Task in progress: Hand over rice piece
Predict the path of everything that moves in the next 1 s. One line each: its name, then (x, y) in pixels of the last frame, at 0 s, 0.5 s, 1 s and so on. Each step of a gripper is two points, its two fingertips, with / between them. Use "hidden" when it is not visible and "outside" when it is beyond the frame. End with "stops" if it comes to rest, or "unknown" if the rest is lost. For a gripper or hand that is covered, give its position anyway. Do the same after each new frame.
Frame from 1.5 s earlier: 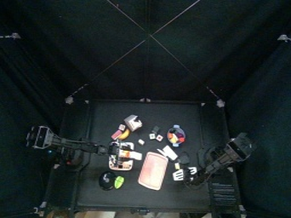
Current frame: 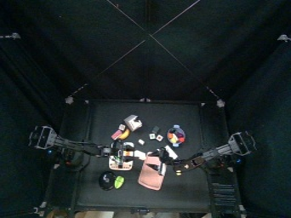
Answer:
white rice piece: (140, 155) (140, 160) (140, 161)
robot's left gripper: (137, 152)/(136, 161) (138, 158)/(136, 167) (139, 158)/(137, 168)
robot's right gripper: (147, 165)/(149, 154) (142, 167)/(143, 157) (141, 167)/(142, 157)

